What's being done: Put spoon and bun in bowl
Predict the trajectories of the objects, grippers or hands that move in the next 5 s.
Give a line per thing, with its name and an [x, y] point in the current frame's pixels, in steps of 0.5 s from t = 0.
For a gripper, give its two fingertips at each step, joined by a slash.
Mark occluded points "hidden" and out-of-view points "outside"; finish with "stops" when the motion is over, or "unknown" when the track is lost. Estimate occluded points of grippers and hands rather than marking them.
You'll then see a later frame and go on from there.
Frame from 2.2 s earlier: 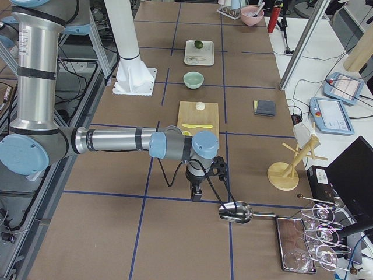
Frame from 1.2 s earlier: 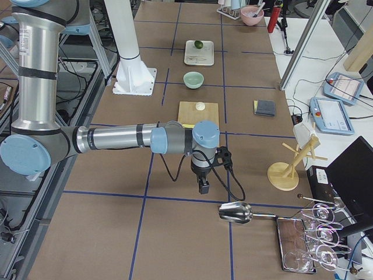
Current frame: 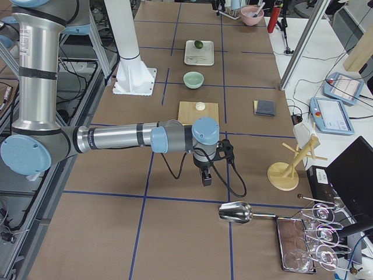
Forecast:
white spoon: [196, 58] [196, 58] [196, 58] [196, 58] [196, 58] [197, 60] [197, 63] [198, 68] [198, 76] stops
robot's left gripper: [222, 14]/[217, 18] [213, 34]/[210, 39] [203, 48]/[202, 54] [200, 57]/[200, 61] [199, 59]/[199, 62] [199, 60]/[199, 61] [201, 63]/[202, 64] [201, 71]/[202, 72] [199, 74]/[201, 76] [200, 59]/[200, 65] [216, 34]/[212, 40]
robot's right gripper: [200, 162]/[205, 182] [200, 162]/[205, 181] [201, 162]/[205, 181] [201, 162]/[205, 181] [201, 162]/[206, 181] [201, 162]/[206, 181] [201, 161]/[206, 181] [201, 161]/[206, 181] [202, 161]/[207, 180] [208, 154]/[213, 173] [215, 141]/[223, 159]

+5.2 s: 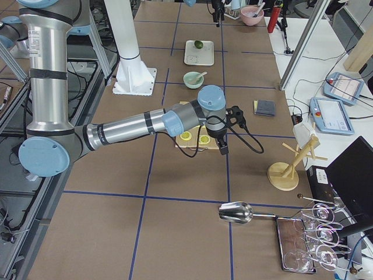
round white bun: hidden hidden [200, 106] [200, 106] [200, 106] [200, 106] [200, 106] [201, 100] [203, 92] [199, 87] [195, 83]
robot's left gripper: [221, 23]/[217, 29] [218, 3]/[215, 8] outside stops
robot's right gripper: [216, 134]/[223, 151] [219, 110]/[226, 126] [214, 92]/[218, 106] [202, 94]/[205, 105] [196, 94]/[198, 102] [197, 101]/[199, 106] [199, 102]/[200, 106] [200, 103]/[200, 103] [203, 91]/[203, 91] [198, 76]/[198, 76] [194, 71]/[195, 75]

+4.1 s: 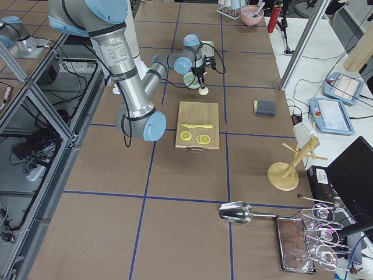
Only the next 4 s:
round white bun: [203, 91] [199, 87] [194, 82] stops
robot's right gripper: [203, 88]/[203, 88] [197, 75]/[197, 75] [195, 70]/[195, 74] [207, 68]/[209, 78] [225, 98]/[233, 108] [217, 151]/[226, 167] [205, 181]/[211, 201] [202, 184]/[207, 205] [200, 185]/[205, 207]

